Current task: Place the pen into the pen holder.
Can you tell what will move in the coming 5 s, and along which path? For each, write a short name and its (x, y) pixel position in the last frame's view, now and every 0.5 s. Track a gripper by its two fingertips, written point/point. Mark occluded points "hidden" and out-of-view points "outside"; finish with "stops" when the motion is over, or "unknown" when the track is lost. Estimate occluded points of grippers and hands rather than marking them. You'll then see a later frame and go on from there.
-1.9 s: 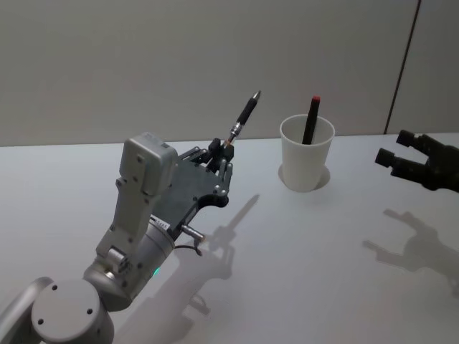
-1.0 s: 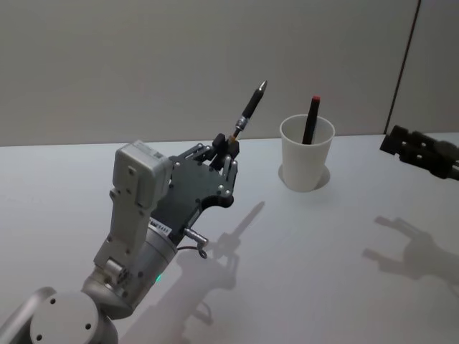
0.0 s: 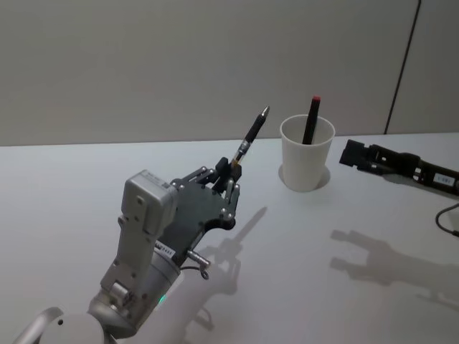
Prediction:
black and silver pen: (240, 154) (242, 156) (247, 155) (253, 153) (259, 151) stops
robot's left gripper: (227, 163)/(236, 168) (228, 166)/(237, 171) (240, 162)/(249, 167) (246, 160)/(255, 166) stops
robot's right gripper: (346, 147)/(342, 154) (340, 146)/(335, 155) (328, 137)/(321, 149) (308, 111)/(303, 128) (294, 100)/(291, 121) (277, 98)/(274, 121) (268, 104)/(271, 123) (262, 109)/(266, 127) (260, 113)/(266, 129) (262, 112)/(268, 128) (263, 113)/(267, 126)

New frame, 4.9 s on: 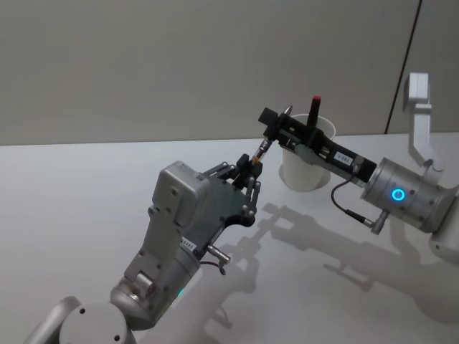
black and silver pen: (262, 152) (262, 152) (262, 152) (262, 152) (262, 152) (262, 152) (262, 153) (268, 142) (288, 113) (325, 74) (339, 59)
robot's left gripper: (247, 160)/(256, 166) (247, 160)/(256, 166) (247, 160)/(256, 166) (247, 160)/(256, 166) (247, 160)/(256, 166) (244, 157)/(261, 167) (234, 150)/(273, 173) (229, 147)/(277, 177) stops
robot's right gripper: (263, 113)/(267, 126) (265, 117)/(267, 123) (267, 119)/(268, 122) (267, 119)/(268, 122) (267, 119)/(268, 122) (267, 120)/(268, 122) (267, 120)/(268, 122) (269, 116)/(270, 118) (290, 82)/(292, 83) (332, 38)/(335, 38) (348, 20)/(353, 19)

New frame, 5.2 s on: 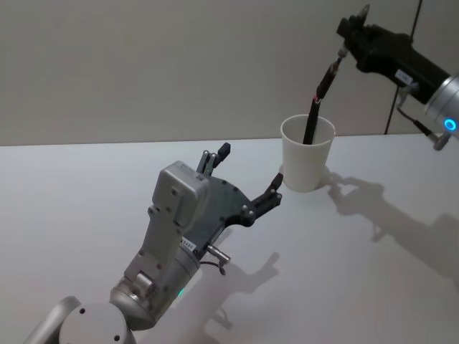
black and silver pen: (341, 54) (335, 69) (331, 80) (322, 97) (318, 139) stops
robot's left gripper: (229, 147)/(277, 177) (229, 147)/(277, 177) (229, 147)/(277, 177) (229, 147)/(277, 177) (229, 147)/(277, 177) (229, 147)/(277, 177) (229, 147)/(277, 177) (229, 147)/(277, 177) (212, 135)/(259, 161) (191, 121)/(237, 144) (190, 121)/(236, 144)
robot's right gripper: (342, 22)/(348, 20) (331, 40)/(337, 37) (326, 51)/(332, 48) (315, 70)/(321, 67) (302, 81)/(318, 73) (293, 88)/(325, 72) (313, 75)/(351, 58) (368, 73)/(412, 60) (377, 83)/(422, 71) (364, 114)/(410, 100) (356, 142)/(403, 128)

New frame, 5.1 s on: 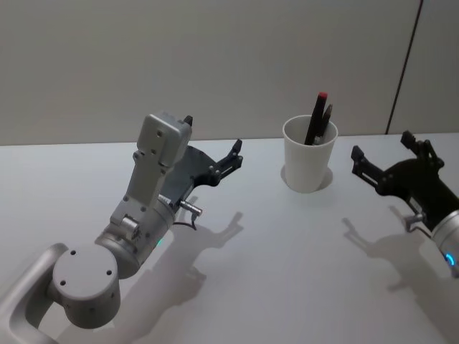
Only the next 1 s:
robot's right gripper: (355, 147)/(403, 132) (353, 159)/(402, 143) (353, 159)/(402, 144)

